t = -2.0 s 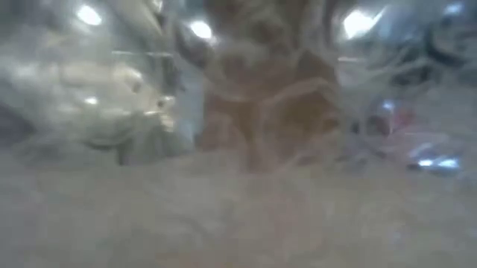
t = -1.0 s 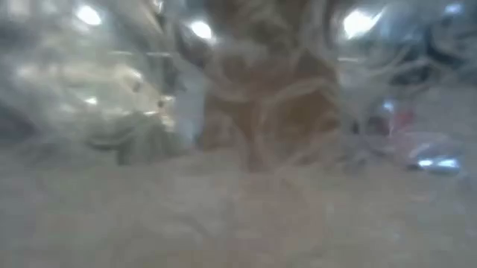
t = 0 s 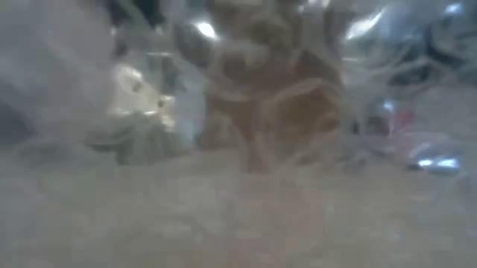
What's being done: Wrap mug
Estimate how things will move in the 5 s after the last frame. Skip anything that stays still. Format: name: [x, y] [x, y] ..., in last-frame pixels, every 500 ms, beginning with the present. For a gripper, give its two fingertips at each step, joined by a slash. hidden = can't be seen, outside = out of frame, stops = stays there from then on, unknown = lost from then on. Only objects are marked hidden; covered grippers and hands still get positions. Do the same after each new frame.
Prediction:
white mug with red pattern: [51, 63] [55, 77] [60, 90] [63, 100] [66, 109] [70, 113] [78, 120] [78, 123] stops
left gripper: [89, 33]/[116, 56] [85, 36]/[111, 57] [81, 39]/[106, 57] [78, 41]/[103, 58] [63, 30]/[90, 41] [63, 32]/[93, 43] [63, 41]/[94, 52] [63, 40]/[97, 51] [59, 38]/[94, 50] [38, 44]/[78, 57] [45, 56]/[86, 63]

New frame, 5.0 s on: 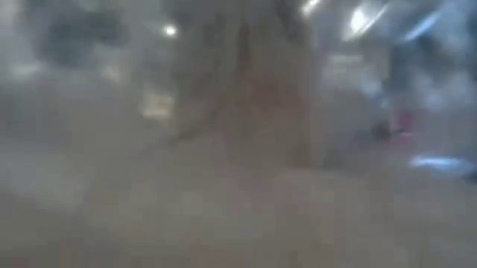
clear bubble wrap sheet: [238, 145] [235, 147] [231, 149] [231, 150] [231, 150] [231, 149] [231, 152] [231, 161] [231, 163] [231, 163] [230, 160]
left gripper: [45, 56]/[86, 63] [51, 25]/[92, 45] [142, 33]/[168, 48] [138, 56]/[168, 82] [142, 52]/[168, 74] [159, 49]/[192, 63] [167, 68]/[192, 79] [140, 140]/[166, 146] [101, 175]/[139, 170] [117, 167]/[146, 171] [130, 139]/[155, 145]

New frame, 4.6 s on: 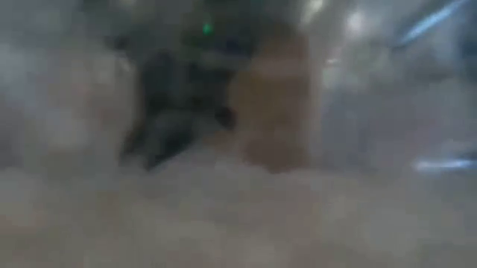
clear bubble wrap sheet: [231, 162] [230, 159] [228, 155] [227, 153] [227, 153] [227, 153] [227, 153] [227, 151] [225, 148] [224, 145] [224, 144]
left gripper: [123, 164]/[149, 170] [132, 133]/[157, 139] [142, 103]/[165, 108] [149, 79]/[172, 86] [150, 84]/[175, 100] [150, 88]/[178, 114] [158, 140]/[185, 151] [130, 66]/[165, 80] outside outside outside

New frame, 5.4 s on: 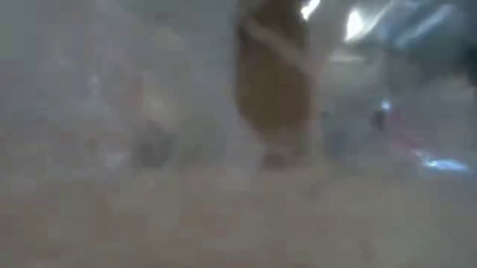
white mug with red pattern: [78, 127] [78, 127] [78, 127] [78, 127] [78, 127] [78, 127] [78, 127] [78, 127] [83, 125] [93, 123] [97, 122]
left gripper: outside outside outside outside outside [168, 30]/[198, 41] [172, 34]/[201, 49] [175, 37]/[203, 54] [171, 37]/[198, 54] [179, 19]/[209, 26] [180, 36]/[208, 46]

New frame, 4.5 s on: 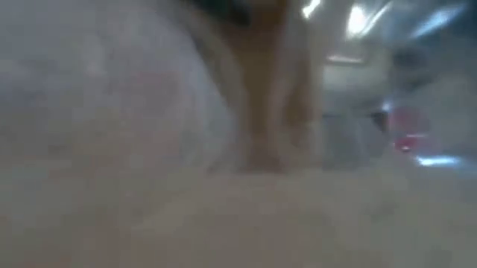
white mug with red pattern: [93, 123] [97, 122] [101, 121] [104, 120] [107, 118] [110, 114] [112, 112] [108, 110] [118, 112] [116, 110] [126, 109]
left gripper: [179, 19]/[209, 26] [180, 36]/[208, 46] [182, 53]/[207, 66] [183, 62]/[207, 77] [183, 54]/[210, 68] [185, 26]/[214, 35] [186, 13]/[214, 20] [198, 15]/[220, 19] [209, 26]/[242, 41] [198, 30]/[227, 45] [200, 22]/[229, 34]

